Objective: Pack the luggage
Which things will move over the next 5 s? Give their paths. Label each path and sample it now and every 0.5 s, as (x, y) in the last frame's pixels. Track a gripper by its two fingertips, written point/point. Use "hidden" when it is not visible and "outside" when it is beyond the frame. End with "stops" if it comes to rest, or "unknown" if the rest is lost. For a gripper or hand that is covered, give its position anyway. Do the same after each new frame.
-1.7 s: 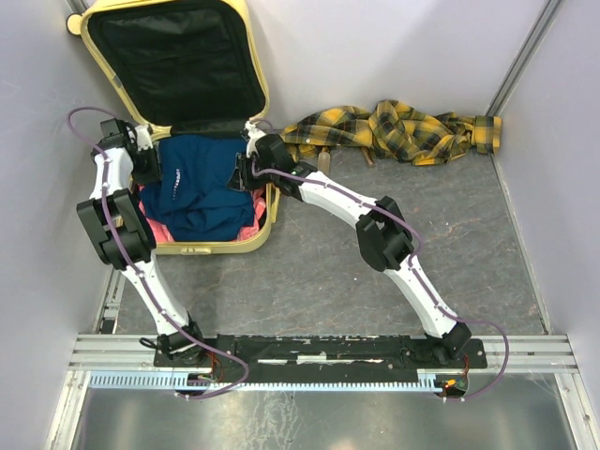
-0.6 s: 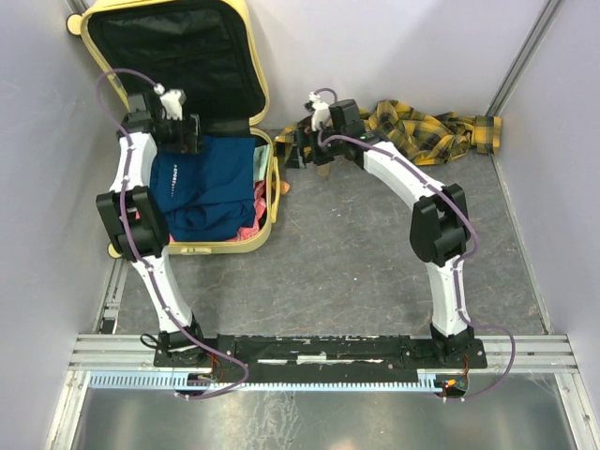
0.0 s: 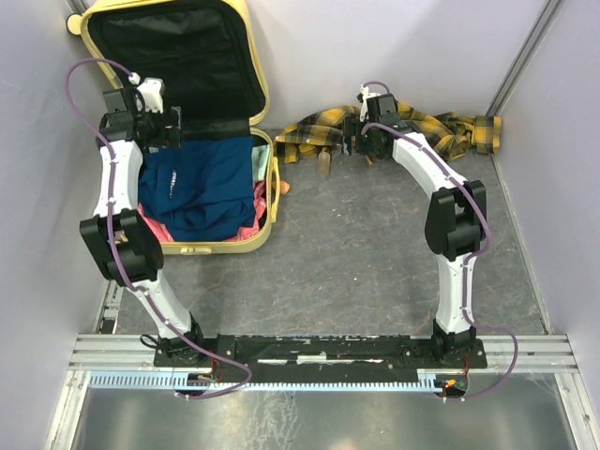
beige cosmetic bottle: (324, 163) (324, 163) (328, 157) (332, 150) (284, 154) (237, 191) (247, 222) hidden hidden hidden hidden
robot's left gripper: (154, 134)/(183, 138) (156, 134)/(187, 138) (151, 137)/(183, 141) (153, 137)/(184, 141) (156, 140)/(187, 143) (156, 143)/(187, 145) (157, 143)/(189, 146) (158, 143)/(189, 146) stops
robot's right gripper: (344, 152)/(367, 150) (323, 157)/(344, 157) (325, 163)/(339, 163) (341, 170)/(352, 170) (290, 160)/(297, 155) (234, 202)/(236, 192) (240, 226)/(242, 206) (266, 177)/(273, 157) (290, 189)/(294, 170) (282, 199)/(284, 180) (285, 191)/(285, 188)

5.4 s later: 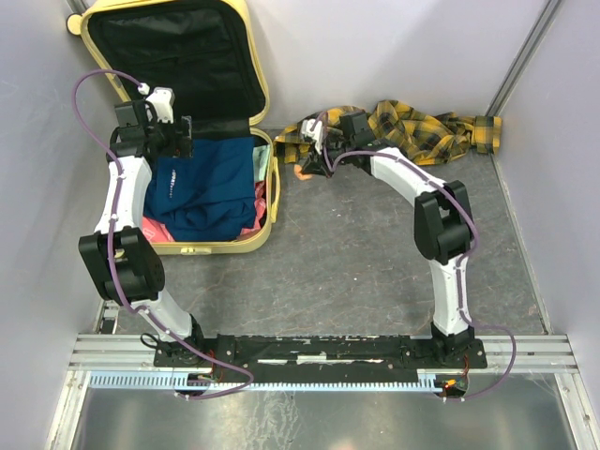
orange makeup sponge: (303, 172) (260, 206) (254, 221) stops
slim copper cosmetic tube: hidden (367, 157) (367, 157) hidden (367, 157) hidden (363, 167) (335, 159) (273, 174) (234, 215) (234, 239)
robot's left gripper: (163, 142)/(192, 145) (163, 144)/(193, 147) (163, 145)/(193, 147) (163, 145)/(193, 147) (163, 142)/(193, 145) (163, 142)/(193, 145) (163, 142)/(193, 145) (164, 143)/(194, 145) (162, 143)/(193, 145) (164, 147)/(194, 149) (163, 127)/(194, 131)
robot's right gripper: (302, 171)/(302, 171) (255, 200)/(255, 200) (256, 227)/(255, 213) (279, 187)/(285, 174) (358, 160)/(370, 154) (369, 171)/(379, 166) (373, 162)/(373, 162) (352, 162)/(352, 162) (267, 181)/(267, 181) (244, 219)/(246, 212) (251, 197)/(258, 185)

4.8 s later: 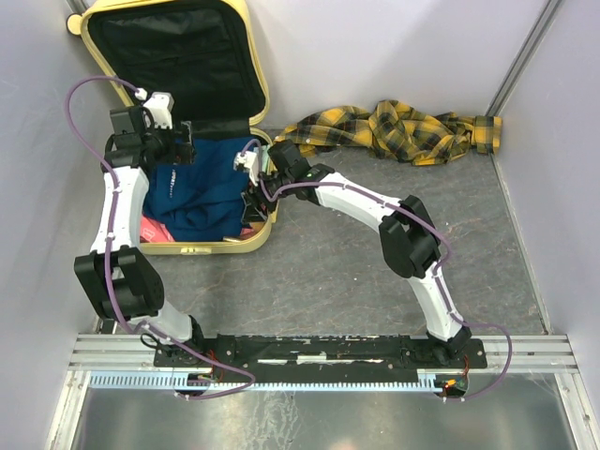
robot's left gripper: (164, 148)/(195, 151) (156, 68)/(187, 73) (218, 37)/(240, 40) (247, 35)/(267, 39) (248, 34)/(264, 35) (232, 61)/(251, 61) (232, 23)/(252, 25) (237, 40)/(263, 45) (237, 22)/(261, 25) (248, 22)/(248, 22) (233, 75)/(240, 77)
robot's right gripper: (244, 219)/(249, 205) (269, 169)/(279, 158) (296, 165)/(307, 156) (302, 162)/(314, 152) (305, 165)/(317, 155) (307, 164)/(319, 154) (307, 164)/(320, 155) (308, 168)/(320, 158) (309, 170)/(321, 160) (309, 170)/(321, 161) (313, 167)/(326, 157)

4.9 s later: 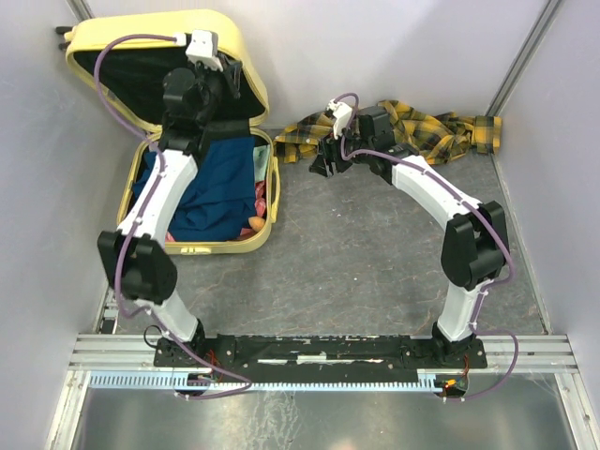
yellow hard-shell suitcase: (184, 132) (185, 154) (193, 180) (193, 181) (193, 181) (193, 181) (245, 181) (333, 181) (351, 181) stops
yellow plaid shirt: (392, 133) (392, 133) (392, 133) (392, 133) (392, 133) (392, 133) (399, 133) (408, 133) stops
robot's left gripper: (237, 61)/(240, 61) (219, 143)/(234, 148) (214, 189)/(230, 204) (206, 186)/(224, 201) (205, 180)/(222, 194) (206, 174)/(222, 187) (209, 169)/(225, 181) (217, 160)/(233, 172) (228, 97)/(244, 104) (248, 86)/(263, 89) (265, 95)/(279, 98)
robot's right gripper: (311, 168)/(324, 158) (318, 170)/(331, 163) (314, 163)/(333, 160) (294, 179)/(305, 185) (274, 187)/(281, 192) (281, 189)/(281, 189) (323, 201)/(324, 202) (414, 192)/(416, 193) (447, 177)/(459, 186) (447, 225)/(453, 232) (416, 264)/(420, 269)

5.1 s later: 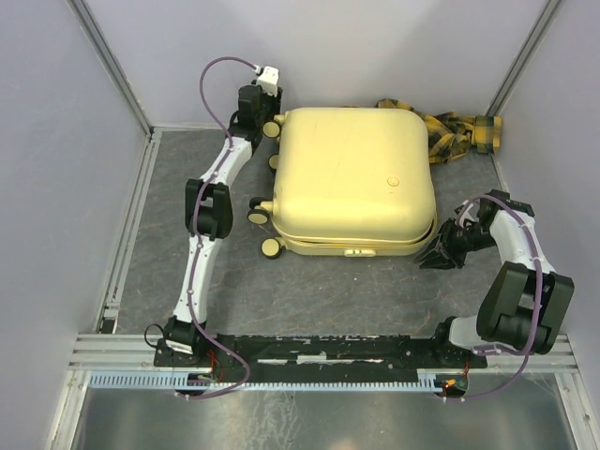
yellow hard-shell suitcase: (352, 181) (352, 189) (346, 190) (340, 191) (341, 190) (344, 188) (345, 188) (336, 181) (326, 171) (323, 166) (323, 166)
yellow plaid shirt: (409, 133) (409, 133) (410, 133) (412, 133) (412, 133) (412, 133) (412, 133) (416, 133) (420, 131) stops
robot's left gripper: (269, 96)/(281, 100) (268, 132)/(273, 134) (256, 171)/(259, 174) (260, 208)/(262, 212) (271, 202)/(274, 205) (261, 201)/(271, 210) (253, 217)/(263, 227) (258, 222)/(267, 230) (250, 191)/(258, 194) (211, 171)/(233, 179) (217, 213)/(241, 226)
robot's right gripper: (415, 261)/(419, 265) (418, 252)/(420, 253) (419, 211)/(419, 211) (383, 169)/(383, 169) (395, 152)/(410, 152) (441, 153)/(463, 153) (438, 234)/(455, 230) (416, 233)/(425, 232) (398, 196)/(407, 197) (432, 183)/(455, 180) (398, 219)/(425, 208)

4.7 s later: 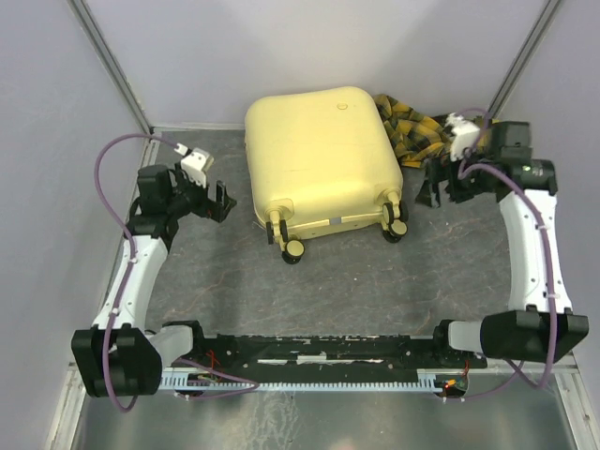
robot's left gripper: (208, 187)/(234, 200) (222, 219)/(244, 231) (225, 220)/(246, 232) (242, 226)/(252, 238) (248, 214)/(256, 226) (255, 213)/(261, 223) (260, 218)/(260, 218) (256, 224)/(256, 224) (271, 238)/(271, 238) (285, 242)/(285, 242) (305, 240)/(305, 240)
robot's right gripper: (417, 199)/(444, 190) (393, 220)/(420, 208) (383, 220)/(406, 207) (387, 223)/(404, 215) (389, 218)/(406, 210) (388, 217)/(404, 210) (388, 213)/(404, 207) stops

